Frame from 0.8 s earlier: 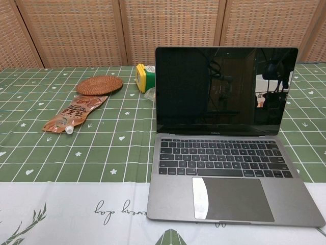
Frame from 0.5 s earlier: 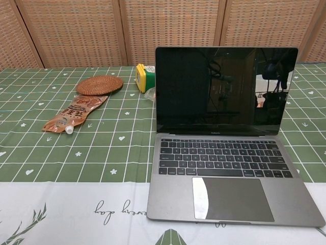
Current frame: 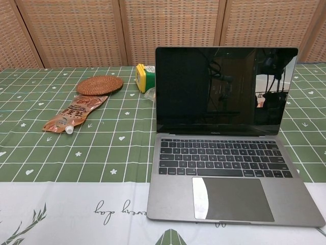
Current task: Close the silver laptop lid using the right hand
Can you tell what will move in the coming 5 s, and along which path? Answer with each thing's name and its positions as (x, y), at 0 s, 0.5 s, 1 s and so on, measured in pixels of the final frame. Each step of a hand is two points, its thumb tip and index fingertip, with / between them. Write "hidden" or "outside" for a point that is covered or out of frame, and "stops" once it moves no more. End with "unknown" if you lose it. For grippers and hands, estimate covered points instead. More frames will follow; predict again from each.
silver laptop: (228, 137) (228, 137) (228, 137) (228, 137) (229, 137) (232, 140) (233, 143) (234, 146) (234, 149) (235, 157) (235, 165)
right robot hand: outside (297, 15)/(275, 10) (265, 25)/(242, 28) (255, 34)/(241, 46) (257, 33)/(253, 52) (263, 42)/(260, 60) (266, 52)/(261, 66) (268, 59)/(262, 72) (270, 65)/(267, 79) (273, 80)/(270, 95) (273, 98)/(269, 112)

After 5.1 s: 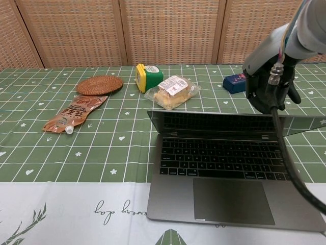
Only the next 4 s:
silver laptop: (235, 167) (235, 179) (236, 180) (237, 181) (236, 182) (235, 183) (234, 182) stops
right robot hand: (273, 101)/(269, 115) (277, 115)/(271, 132) (276, 130)/(271, 146) (275, 143)/(270, 158) (275, 156)/(270, 169) (276, 166)/(271, 178) (279, 173)/(273, 183) (281, 169)/(269, 176) (280, 156)/(262, 161)

